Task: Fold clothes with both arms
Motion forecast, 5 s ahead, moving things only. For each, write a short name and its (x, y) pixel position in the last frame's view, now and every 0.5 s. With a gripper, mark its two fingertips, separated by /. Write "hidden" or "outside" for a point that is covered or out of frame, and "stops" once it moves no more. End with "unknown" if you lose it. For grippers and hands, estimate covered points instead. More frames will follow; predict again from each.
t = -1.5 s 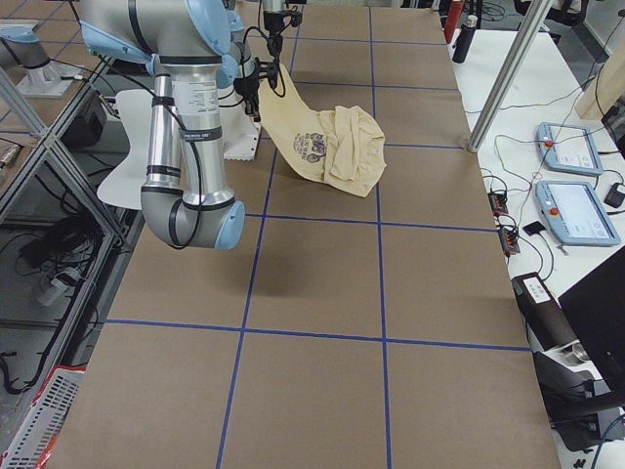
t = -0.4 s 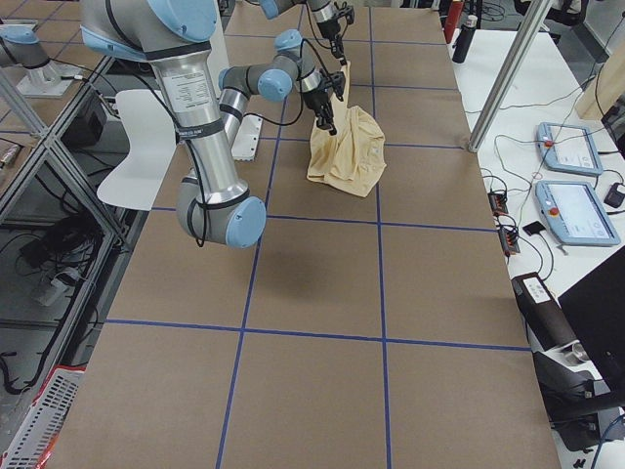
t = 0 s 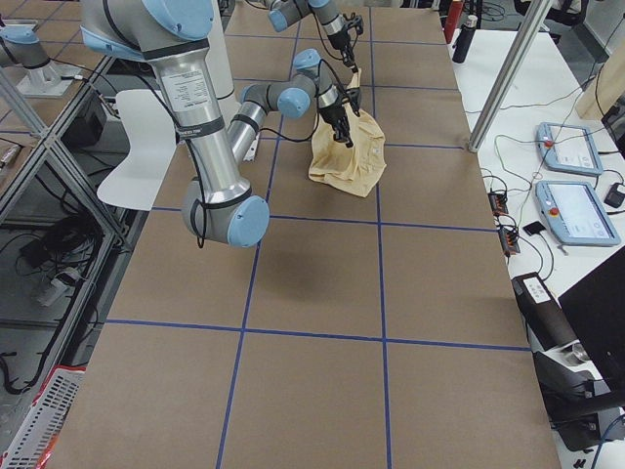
yellow T-shirt: (348, 147) (348, 148) (348, 149) (348, 151) (348, 151) (348, 151) (348, 151) (348, 151) (348, 151) (351, 148) (363, 134)
robot's left gripper: (356, 74)/(356, 74) (366, 93)/(366, 93) (368, 98)/(368, 98) (370, 98)/(370, 98) (369, 89)/(367, 96) (351, 88)/(347, 97) (327, 106)/(323, 113) (324, 111)/(321, 116) (324, 113)/(322, 117) (326, 113)/(326, 113) (356, 97)/(355, 97)
robot's right gripper: (351, 148)/(351, 148) (360, 160)/(360, 160) (368, 167)/(368, 167) (372, 168)/(372, 169) (371, 150)/(370, 164) stops

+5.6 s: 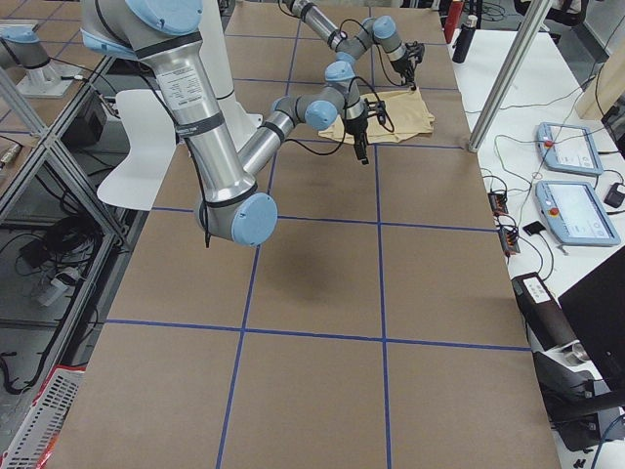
yellow T-shirt: (379, 117) (380, 118) (382, 119) (382, 119) (382, 119) (382, 119) (380, 121) (372, 127) (365, 134) (358, 140) (353, 143)
robot's left gripper: (414, 90)/(414, 91) (421, 73)/(417, 79) (410, 58)/(403, 69) (408, 58)/(401, 68) (407, 59)/(400, 69) stops
robot's right gripper: (366, 146)/(366, 163) (363, 137)/(362, 154) (366, 119)/(361, 134) (368, 130)/(365, 137) (367, 135)/(364, 141) (363, 136)/(361, 141) (361, 139)/(360, 141) (360, 142)/(360, 142) (348, 148)/(347, 148) (326, 159)/(326, 159) (325, 156)/(323, 160)

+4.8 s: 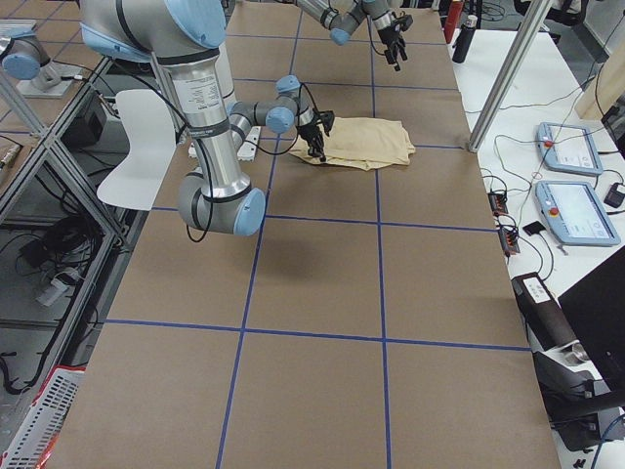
robot's left gripper: (405, 62)/(398, 72) (405, 62)/(398, 72) (405, 62)/(398, 72) (405, 62)/(398, 72) (405, 62)/(398, 72) (404, 62)/(398, 72) (404, 63)/(397, 73) (404, 64)/(397, 74) (403, 64)/(396, 74) (379, 80)/(372, 87) (335, 99)/(332, 104)
robot's right gripper: (324, 162)/(324, 162) (327, 141)/(324, 150) (316, 139)/(315, 150) (305, 146)/(307, 154) (304, 150)/(305, 154) (308, 154)/(309, 155) (306, 163)/(306, 164) (292, 165)/(292, 166) (300, 157)/(300, 163) (326, 137)/(326, 151) (332, 135)/(332, 150)

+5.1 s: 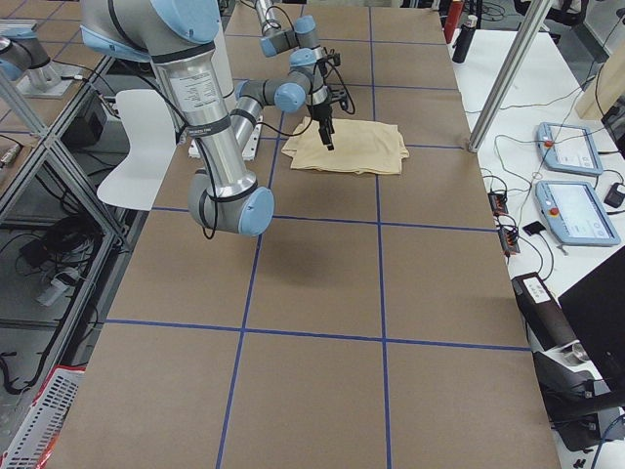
robot's left gripper: (330, 101)/(329, 106) (311, 112)/(312, 118) (305, 118)/(305, 122) (305, 120)/(305, 124) (305, 120)/(305, 124) (305, 120)/(305, 124) (305, 122)/(305, 123) (305, 117)/(305, 117) stops
robot's right gripper: (332, 135)/(332, 150) (332, 136)/(332, 151) (332, 138)/(331, 153) (332, 139)/(331, 153) (332, 139)/(331, 153) (332, 139)/(331, 153) (332, 139)/(331, 154) (327, 141)/(326, 156) (317, 142)/(312, 156) (310, 143)/(303, 155) (305, 146)/(299, 157)

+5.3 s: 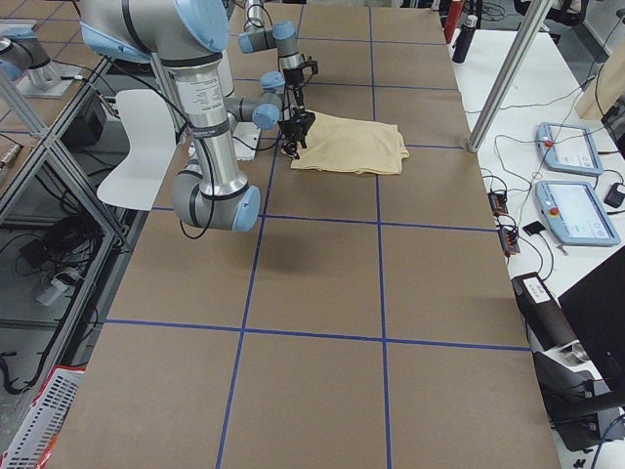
yellow T-shirt: (345, 144) (345, 144) (345, 144) (345, 144) (345, 144) (345, 144) (342, 142) (329, 142) (315, 142) (322, 145) (328, 147)
robot's left gripper: (303, 115)/(303, 115) (303, 115)/(303, 115) (303, 115)/(303, 115) (303, 115)/(303, 115) (303, 115)/(303, 115) (303, 115)/(303, 115) (302, 112)/(302, 112) (279, 104)/(279, 104) (276, 99)/(276, 100) (303, 106)/(303, 107) (328, 99)/(328, 99)
robot's right gripper: (305, 149)/(298, 159) (301, 149)/(294, 159) (299, 150)/(293, 159) (298, 152)/(292, 160) (297, 154)/(294, 158) (297, 154)/(296, 155) (298, 140)/(297, 140) (270, 120)/(270, 121) (275, 123)/(274, 124) (306, 129)/(305, 130) (324, 127)/(323, 127)

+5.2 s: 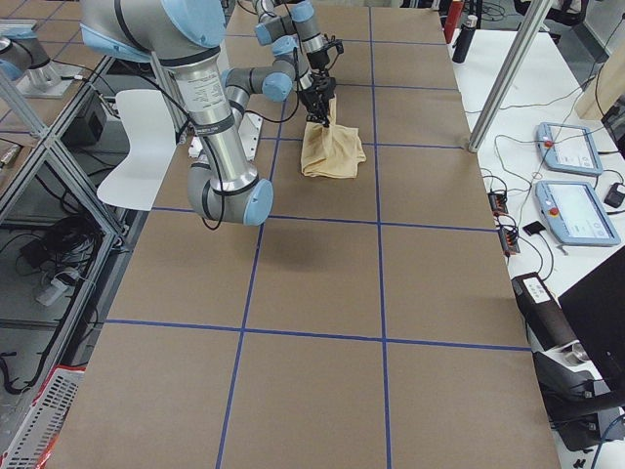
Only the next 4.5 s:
robot's left gripper: (335, 100)/(335, 100) (348, 109)/(348, 109) (353, 113)/(353, 114) (355, 117)/(355, 118) (359, 98)/(357, 106) (360, 80)/(355, 90) stops
robot's right gripper: (331, 127)/(330, 128) (343, 135)/(342, 136) (347, 144)/(347, 144) (349, 146)/(348, 147) (352, 127)/(346, 140) (341, 132)/(336, 144) (341, 143)/(338, 149) (369, 147)/(367, 152) (389, 143)/(387, 151) (384, 140)/(380, 154)

